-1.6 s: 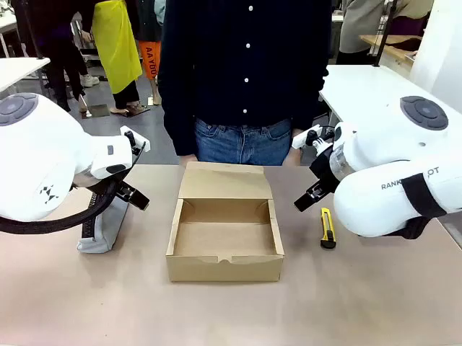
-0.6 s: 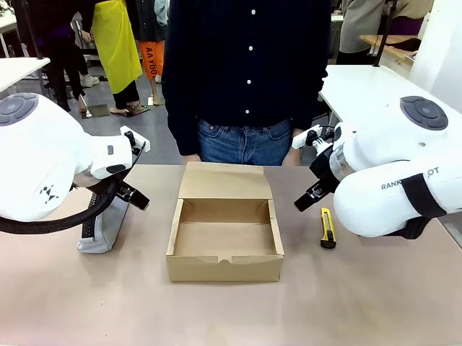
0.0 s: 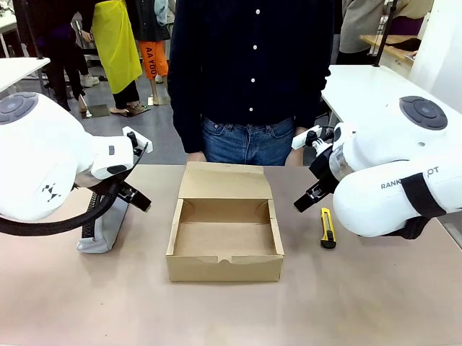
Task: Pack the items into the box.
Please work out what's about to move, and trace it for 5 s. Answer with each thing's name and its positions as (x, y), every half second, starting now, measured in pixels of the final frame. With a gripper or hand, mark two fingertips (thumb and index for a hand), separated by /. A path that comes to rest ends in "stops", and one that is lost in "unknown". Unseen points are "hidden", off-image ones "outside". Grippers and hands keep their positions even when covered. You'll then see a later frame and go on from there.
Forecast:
hand on the left: (204, 168)/(199, 176) (205, 167)/(200, 175) (206, 166)/(201, 174) (174, 149)/(152, 159) (154, 138)/(124, 150) (154, 138)/(124, 150) (155, 138)/(125, 151) (157, 139)/(127, 152) (159, 139)/(130, 152) stops
robot's left gripper: (145, 207)/(120, 191) (127, 186)/(110, 174) outside outside outside outside outside (70, 141)/(48, 162) (100, 156)/(64, 157) (101, 155)/(65, 155) (103, 158)/(66, 159)
robot's right gripper: (321, 189)/(297, 206) (345, 179)/(320, 185) outside outside outside outside stops

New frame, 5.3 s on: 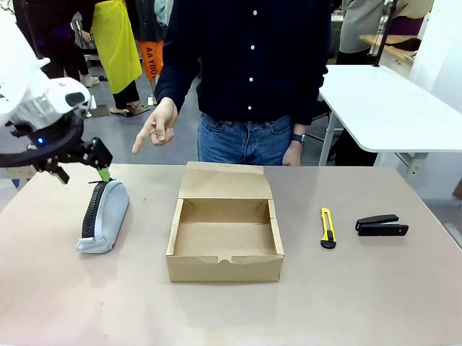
light blue zippered pencil case: (104, 216) (104, 216) (104, 216) (104, 216) (104, 215) (112, 204) (124, 186) (137, 169) (167, 180) (210, 209) (228, 216)
hand on the left: (162, 140)/(134, 153) (162, 142)/(135, 155) (187, 155)/(177, 161) (184, 168)/(178, 174) (183, 172)/(177, 179) (188, 172)/(183, 179) (197, 170)/(191, 178) (205, 169)/(199, 177) outside outside outside
hand on the right: (283, 164)/(287, 172) (280, 164)/(285, 172) (270, 165)/(275, 173) (267, 163)/(272, 171) (266, 165)/(272, 173) (271, 166)/(276, 174) (278, 165)/(283, 173) (285, 165)/(290, 173) stops
robot's left gripper: (105, 178)/(69, 180) (115, 209)/(80, 212) (119, 221)/(85, 224) (106, 223)/(101, 223) (104, 222)/(103, 222) (103, 219)/(101, 219) (84, 195)/(82, 195) (97, 171)/(96, 170) (185, 195)/(185, 192) (210, 221)/(210, 219) (215, 218)/(215, 216)

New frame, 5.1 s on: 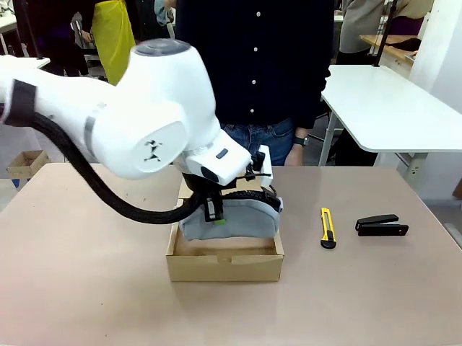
light blue zippered pencil case: (230, 216) (234, 237) (229, 245) stops
cardboard box with lid: (225, 226) (235, 228) stops
robot's left gripper: (220, 219)/(219, 216) (225, 237)/(225, 235) (221, 247)/(221, 244) (222, 251)/(223, 237) (221, 245)/(222, 217) (221, 233)/(221, 203) (226, 217)/(221, 191) (226, 217)/(221, 191) (227, 213)/(220, 190) (146, 192)/(150, 179) (41, 194)/(42, 202)

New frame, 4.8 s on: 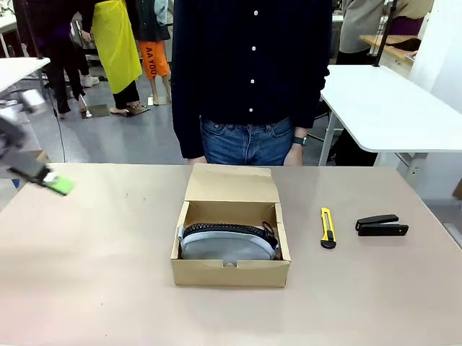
hand on the right: (284, 166)/(289, 174) (282, 164)/(287, 172) (304, 159)/(312, 170) (342, 158)/(359, 173) (348, 165)/(371, 181) (348, 164)/(369, 181) stops
robot's left gripper: (75, 189)/(75, 189) (56, 194)/(56, 198) (62, 191)/(61, 195) stops
robot's right gripper: outside outside outside outside outside outside outside (426, 180)/(437, 189) (392, 167)/(402, 197) (403, 171)/(413, 202) (400, 169)/(411, 201)

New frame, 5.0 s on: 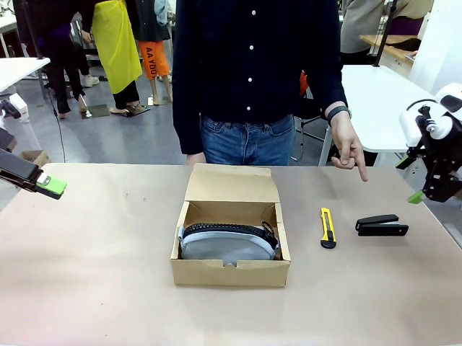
black stapler: (380, 226) (380, 226) (380, 226) (380, 226) (380, 226) (380, 226) (381, 227) (381, 228) (383, 224) (393, 205) (397, 198)
hand on the left: (204, 167)/(198, 175) (204, 167)/(198, 175) (204, 166)/(198, 174) (204, 166)/(198, 174) (204, 166)/(198, 174) (201, 167)/(194, 174) (191, 170)/(184, 177) (185, 172)/(178, 180) outside outside outside
hand on the right: (344, 164)/(366, 181) (344, 163)/(365, 180) (343, 162)/(363, 178) (341, 161)/(362, 177) (340, 160)/(360, 176) (338, 160)/(358, 175) (304, 152)/(317, 164) (273, 154)/(279, 162) (275, 167)/(280, 174) stops
robot's right gripper: (400, 169)/(411, 201) (396, 177)/(407, 207) (393, 193)/(402, 222) (387, 210)/(395, 237) (382, 216)/(390, 242) (381, 216)/(388, 240) (380, 222)/(385, 238) (380, 224)/(384, 236) (379, 225)/(384, 237) (392, 197)/(398, 210) (395, 193)/(401, 207)

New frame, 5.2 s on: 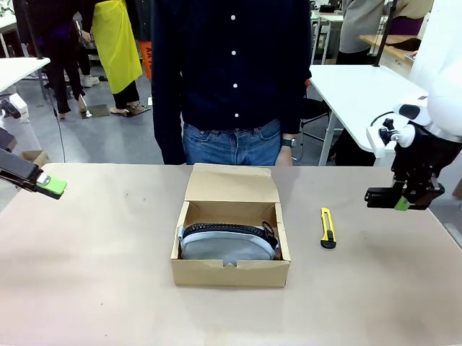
black stapler: (396, 199) (327, 192) (227, 205) (224, 206) (230, 209) (244, 224) stops
hand on the left: outside outside outside outside outside outside outside (204, 173)/(198, 180) (204, 173)/(197, 180) (202, 173)/(196, 180) (209, 143)/(204, 151)
hand on the right: (276, 167)/(281, 175) (287, 168)/(292, 176) (288, 168)/(293, 176) (287, 168)/(292, 176) (287, 167)/(292, 175) (287, 167)/(292, 175) (287, 167)/(292, 175) (287, 167)/(292, 175) (285, 167)/(290, 175) (284, 167)/(289, 174) (284, 135)/(285, 146)
robot's right gripper: (393, 195)/(400, 208) (326, 188)/(327, 201) (233, 200)/(233, 211) (226, 202)/(225, 213) (229, 192)/(228, 216) (230, 192)/(229, 217) (236, 188)/(235, 213) (323, 195)/(315, 213) (441, 224)/(433, 216) outside outside

